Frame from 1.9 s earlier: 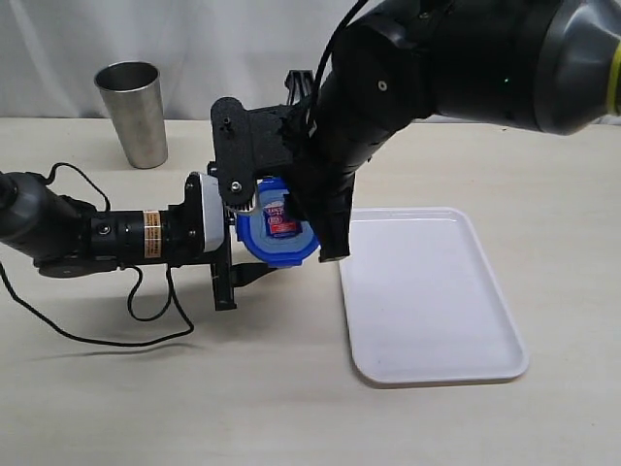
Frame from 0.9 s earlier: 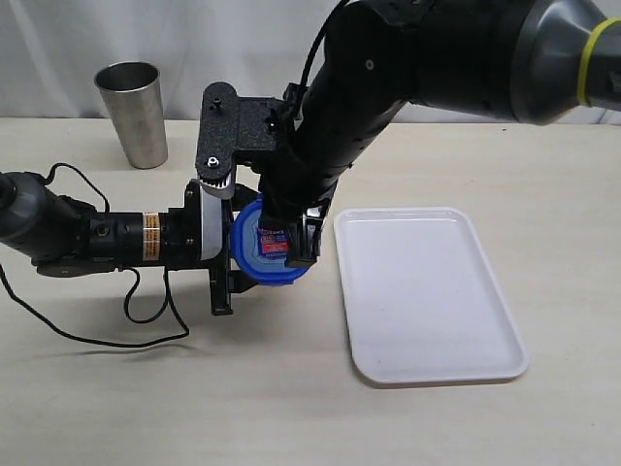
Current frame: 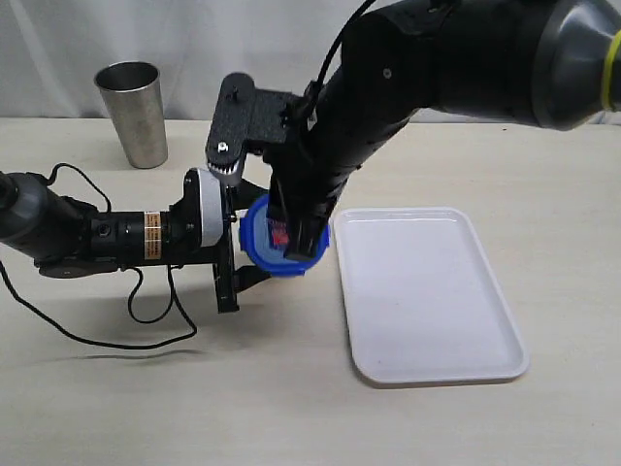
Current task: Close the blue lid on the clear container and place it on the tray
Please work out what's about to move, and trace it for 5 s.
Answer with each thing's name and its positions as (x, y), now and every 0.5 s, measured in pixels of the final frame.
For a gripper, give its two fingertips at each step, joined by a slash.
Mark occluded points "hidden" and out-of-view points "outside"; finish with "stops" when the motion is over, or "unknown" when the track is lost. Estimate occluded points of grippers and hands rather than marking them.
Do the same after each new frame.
clear container with blue lid: (285, 240) (281, 225) (278, 212) (277, 209) (277, 208) (278, 198) (302, 180) (358, 174) (401, 172) (395, 182) (388, 193)
robot's left gripper: (294, 204)/(301, 266) (291, 197)/(306, 247) (288, 195)/(308, 233) (287, 192)/(308, 229) (287, 192)/(308, 229) (287, 194)/(307, 231) (299, 183)/(322, 228) (333, 156)/(356, 208) (377, 148)/(376, 208) (399, 165)/(365, 213) (400, 178)/(357, 216)
robot's right gripper: (271, 223)/(275, 188) (257, 132)/(276, 98) (306, 123)/(310, 118) (431, 78)/(436, 73) outside stops

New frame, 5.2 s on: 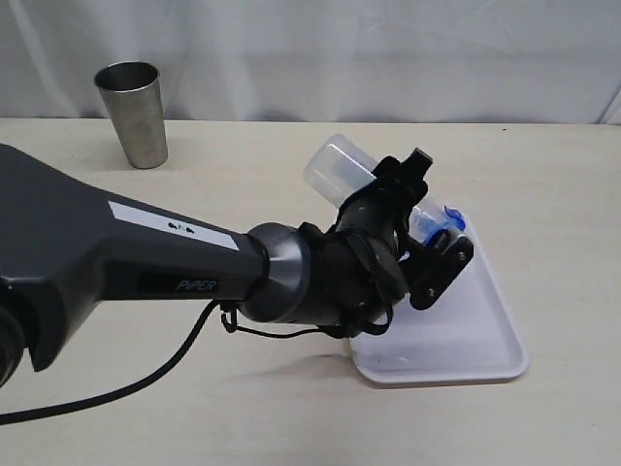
clear container with blue lid: (385, 197) (415, 223) (488, 226) (520, 182) (491, 184) (461, 225) (461, 233) (458, 238) stops
robot's left gripper: (399, 177)/(362, 221) (404, 197)/(402, 254) (462, 192)/(471, 255) (526, 159)/(550, 218) (480, 168)/(509, 208) (464, 215)/(488, 260) (465, 216)/(488, 261) (467, 209)/(492, 259) (440, 213)/(453, 265) (384, 200)/(394, 231) (378, 198)/(378, 198)

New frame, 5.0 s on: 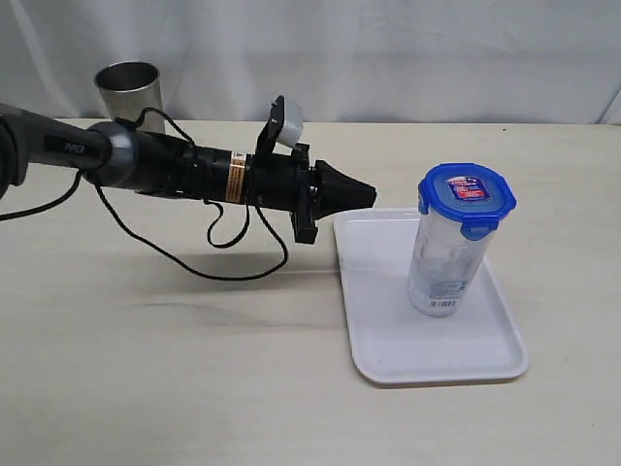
robot's left gripper: (378, 198)/(378, 198) (324, 164)/(324, 164) (250, 143)/(250, 143) (135, 133)/(135, 133) outside outside outside outside outside outside outside

